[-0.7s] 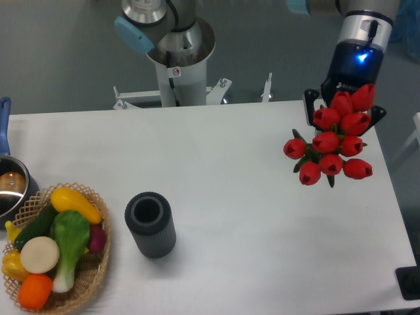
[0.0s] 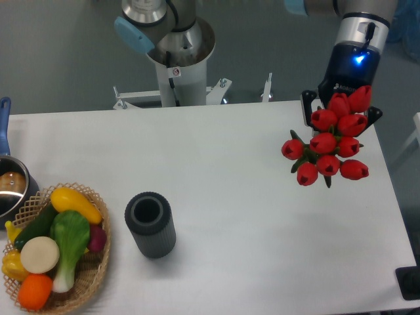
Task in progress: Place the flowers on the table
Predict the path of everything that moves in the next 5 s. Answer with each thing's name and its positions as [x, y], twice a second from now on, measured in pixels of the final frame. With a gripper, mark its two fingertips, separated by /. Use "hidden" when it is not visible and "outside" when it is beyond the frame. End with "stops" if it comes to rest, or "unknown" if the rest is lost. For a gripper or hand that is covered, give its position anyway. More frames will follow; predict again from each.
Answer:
red tulip bouquet: [330, 141] [327, 147] [315, 161] [291, 184] [271, 198] [264, 207] [265, 213] [268, 219] stops
gripper: [331, 159]/[316, 155] [333, 156]/[319, 153] [327, 162]/[313, 160] [305, 182]/[292, 180] [287, 192]/[276, 188] [276, 201]/[266, 196] [275, 206]/[264, 201] [284, 213]/[265, 205] [314, 209]/[278, 196] [330, 195]/[286, 188] [358, 163]/[305, 162]

